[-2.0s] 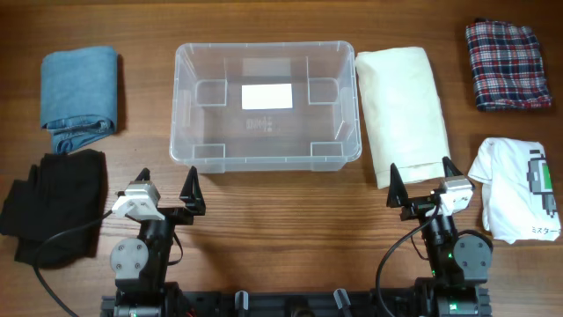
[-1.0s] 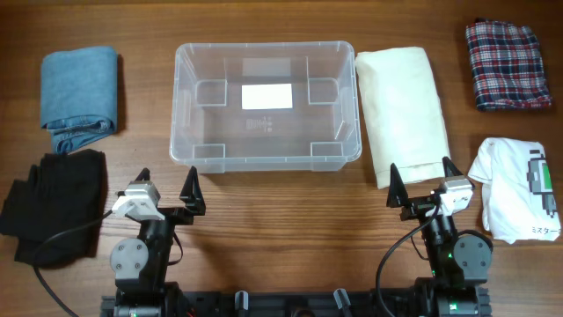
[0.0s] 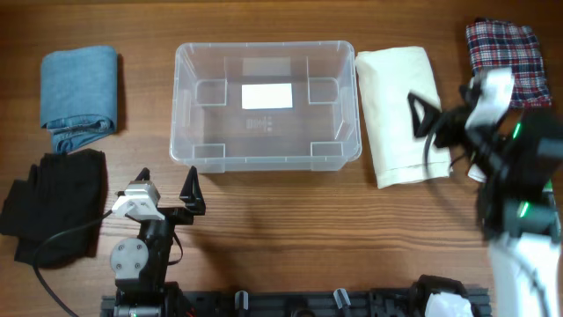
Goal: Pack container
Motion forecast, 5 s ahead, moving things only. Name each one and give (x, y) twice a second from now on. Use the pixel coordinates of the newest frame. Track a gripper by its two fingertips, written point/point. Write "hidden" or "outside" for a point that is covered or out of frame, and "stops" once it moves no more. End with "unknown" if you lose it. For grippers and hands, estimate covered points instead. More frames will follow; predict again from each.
folded cream cloth: (403, 116) (403, 116) (403, 116) (402, 116) (401, 117) (391, 116) (406, 103) (411, 62) (297, 41) (248, 55) (241, 68)
robot's right gripper: (413, 90)/(460, 81) (433, 68)/(470, 70) (426, 95)/(457, 101) (414, 105)/(440, 110) (405, 118)/(427, 120) (406, 116)/(408, 116) (439, 91)/(440, 91) (431, 52)/(434, 50) (320, 35)/(322, 31) (274, 56)/(274, 52) (280, 62)/(280, 58)

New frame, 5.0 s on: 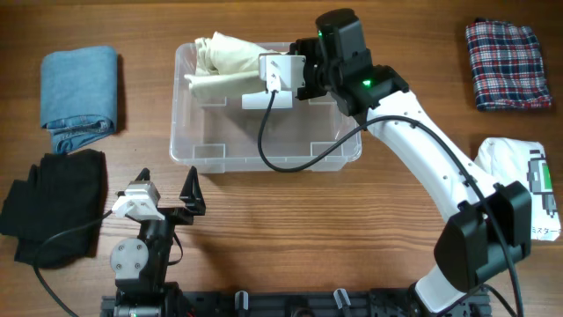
folded cream cloth: (241, 68) (241, 77) (245, 86) (266, 118) (270, 124) stops
folded plaid cloth: (508, 66) (508, 66) (508, 66) (508, 66) (508, 66) (508, 66) (508, 66) (507, 66) (506, 66) (501, 61) (489, 54)
robot's right gripper: (280, 62)/(280, 58) (274, 69)/(274, 66) (275, 91)/(272, 58) (265, 140)/(259, 91) (247, 138)/(255, 88) outside (530, 52)/(555, 79) (545, 83)/outside (534, 90)/(555, 119) (518, 83)/(531, 100) (501, 88)/(502, 89)

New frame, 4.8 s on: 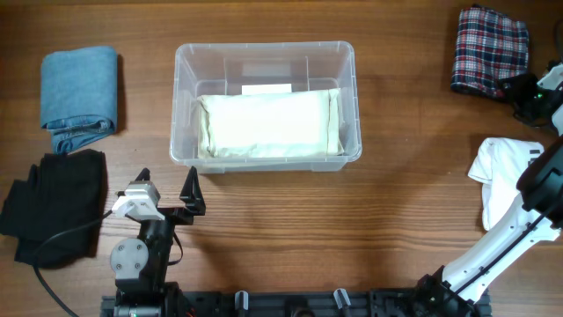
folded plaid cloth: (490, 53) (488, 55) (485, 38) (371, 44) (272, 53) (233, 69) (204, 84) (210, 93) (204, 95) (197, 97) (194, 97)
robot's right gripper: (500, 83)/(506, 91) (500, 88)/(500, 89) (499, 25)/(501, 26) (406, 6)/(408, 6) (274, 37)/(276, 35) (216, 63)/(218, 62) (195, 78)/(197, 76) (200, 96)/(202, 95) (200, 102)/(201, 100) (185, 116)/(187, 113) (189, 112)/(191, 110)

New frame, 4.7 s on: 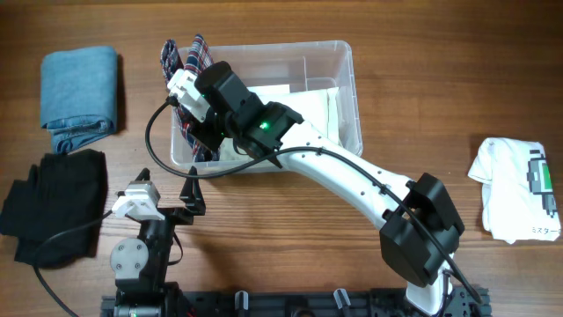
folded plaid cloth: (194, 98) (193, 97) (192, 96) (191, 95) (179, 69) (188, 56) (187, 63) (192, 72) (199, 89) (213, 105) (223, 115)
robot's right gripper: (186, 116)/(187, 114) (192, 107)/(195, 106) (202, 113)/(205, 113) (185, 88)/(188, 88) (182, 53)/(184, 54) (198, 38)/(200, 40) (198, 49)/(200, 51) (201, 54)/(203, 56) (187, 54)/(200, 69) (201, 64)/(223, 65) (242, 125)/(243, 125)

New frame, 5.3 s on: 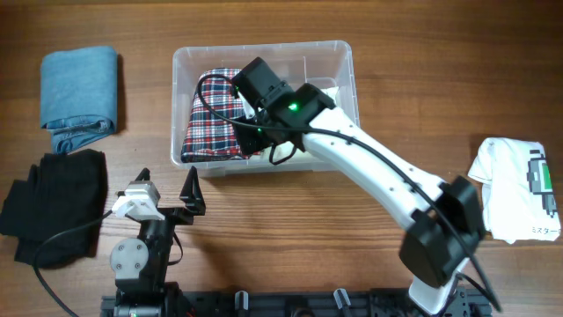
white printed T-shirt: (517, 189) (517, 189) (517, 189) (517, 189) (517, 189) (517, 189) (517, 189) (517, 189) (517, 189) (516, 188) (504, 170)
robot's right gripper: (243, 138)/(244, 138) (238, 151)/(238, 151) (213, 143)/(214, 142) (210, 154)/(211, 154) (207, 101)/(219, 96) (433, 43)/(457, 57) (541, 114)/(561, 141) (513, 177)/(513, 177) (518, 166)/(518, 166) (504, 170)/(504, 170) (478, 128)/(478, 128)

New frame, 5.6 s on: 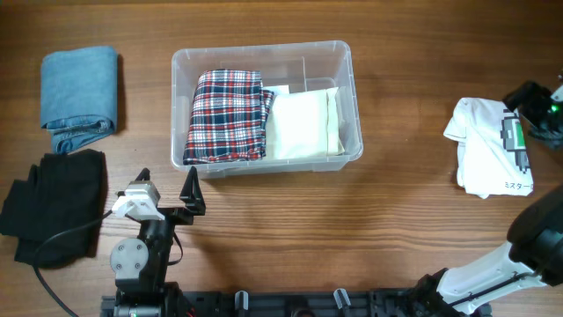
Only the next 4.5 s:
white printed T-shirt: (490, 147) (490, 147) (490, 147) (487, 146) (472, 139) (459, 121) (447, 117) (439, 106) (419, 75) (329, 60)
robot's right gripper: (507, 100)/(535, 124) (502, 128)/(530, 146) (510, 130)/(538, 147) (501, 135)/(525, 152) (485, 138)/(496, 149) (470, 116)/(479, 120) (471, 116)/(471, 116) (450, 88)/(450, 88) (426, 57)/(426, 57) (340, 23)/(341, 23)

